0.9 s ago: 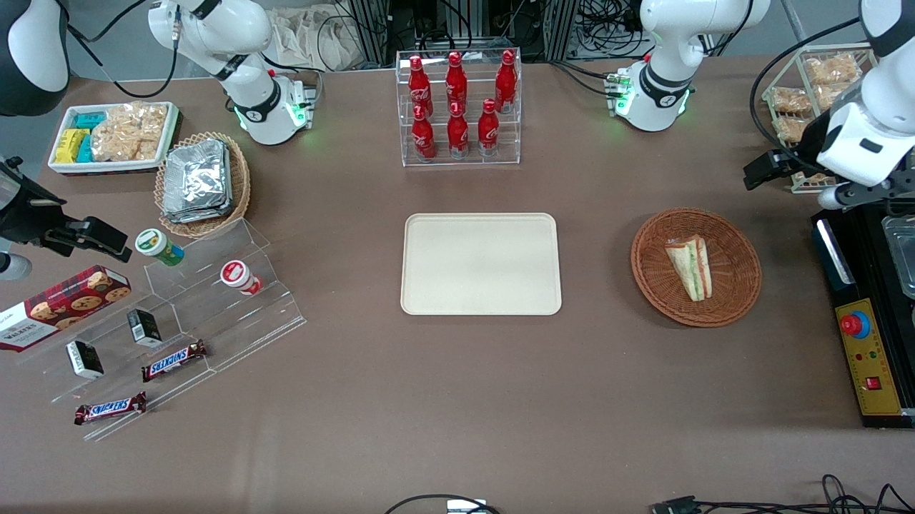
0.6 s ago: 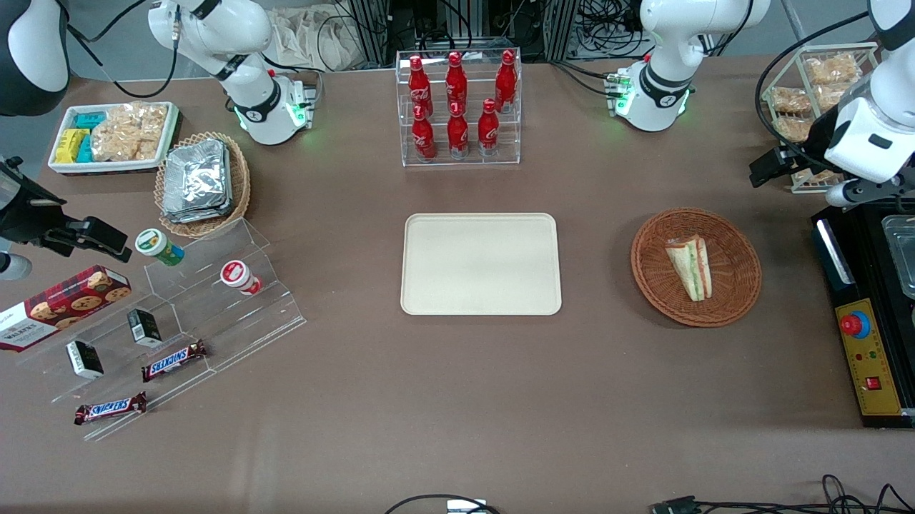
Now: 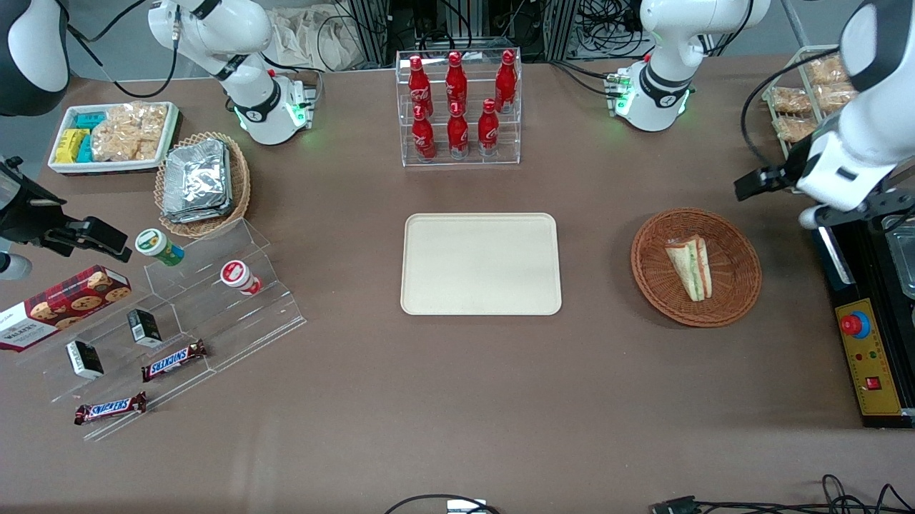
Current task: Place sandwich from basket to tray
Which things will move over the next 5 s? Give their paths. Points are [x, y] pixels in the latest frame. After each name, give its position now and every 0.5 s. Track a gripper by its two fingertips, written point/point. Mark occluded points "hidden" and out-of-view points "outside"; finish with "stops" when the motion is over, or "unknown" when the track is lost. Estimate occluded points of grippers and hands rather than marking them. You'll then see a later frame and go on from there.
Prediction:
wrapped triangular sandwich: [691, 267] [691, 267] [691, 267] [691, 267] [693, 265] [731, 236] [767, 208] [722, 208] [615, 243] [551, 261] [536, 263]
gripper: [739, 197]/[790, 185] [706, 242]/[749, 229] [686, 257]/[725, 244] [675, 258]/[711, 245] [683, 255]/[698, 250] [717, 226]/[725, 223] [772, 177]/[783, 174] [731, 182]/[742, 180] [590, 210]/[599, 207] [532, 240]/[540, 238] [527, 248]/[533, 248]

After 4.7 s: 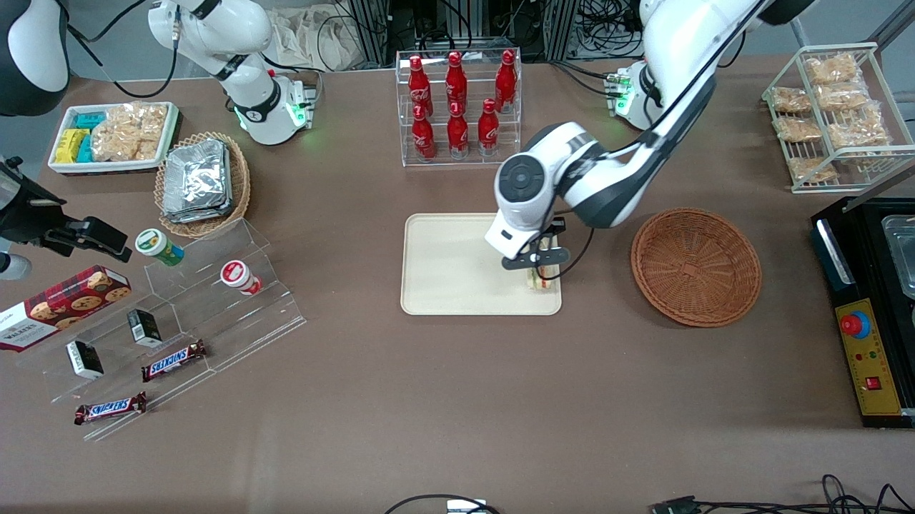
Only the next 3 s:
gripper: [532, 240]/[538, 239] [525, 249]/[530, 249] [517, 250]/[542, 249] [511, 253]/[550, 249] [537, 249]/[581, 238] [654, 249]/[705, 233] [747, 214]/[803, 200]

